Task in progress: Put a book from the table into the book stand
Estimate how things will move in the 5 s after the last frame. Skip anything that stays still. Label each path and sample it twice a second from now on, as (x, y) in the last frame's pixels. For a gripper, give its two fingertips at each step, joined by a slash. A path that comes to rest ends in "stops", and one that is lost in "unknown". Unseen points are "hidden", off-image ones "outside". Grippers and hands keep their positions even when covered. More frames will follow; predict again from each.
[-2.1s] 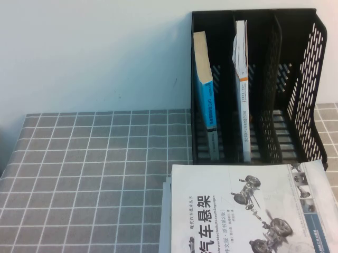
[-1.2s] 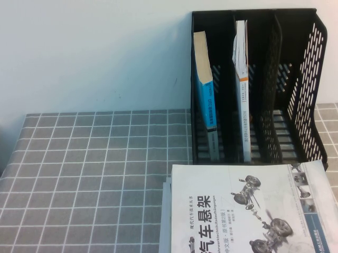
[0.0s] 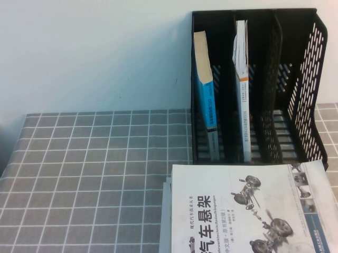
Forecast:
white car suspension book: (252, 222) (252, 222) (236, 222) (219, 221) (217, 221) (209, 221) (200, 203) (200, 171) (246, 105) (271, 72) (280, 80)
robot's left gripper: outside (79, 171)/(79, 171) (110, 172)/(110, 172) (129, 196)/(141, 175) (139, 216)/(150, 190) (143, 221)/(152, 194) (147, 210)/(149, 205) (136, 133)/(139, 129) (243, 15)/(250, 9) (244, 28)/(250, 23) (271, 30)/(279, 27)
robot's right gripper: outside outside (327, 201)/(327, 201) (302, 202)/(302, 202) (300, 202)/(300, 202) (292, 206)/(292, 206) (295, 204)/(295, 204) outside outside outside outside

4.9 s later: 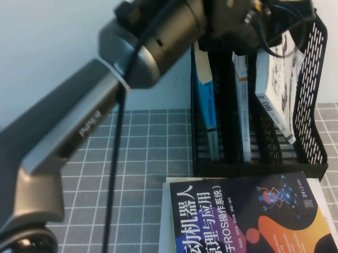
white car suspension book: (278, 78) (286, 89) (289, 90) (292, 91) stops
robot's left gripper: (265, 30)/(273, 27) (276, 55)/(284, 53) (277, 72)/(284, 70) (283, 67)/(312, 62) outside/(225, 0) (111, 55)/(111, 55) (76, 136)/(77, 136) (82, 142)/(82, 142) (43, 151)/(44, 151) outside outside

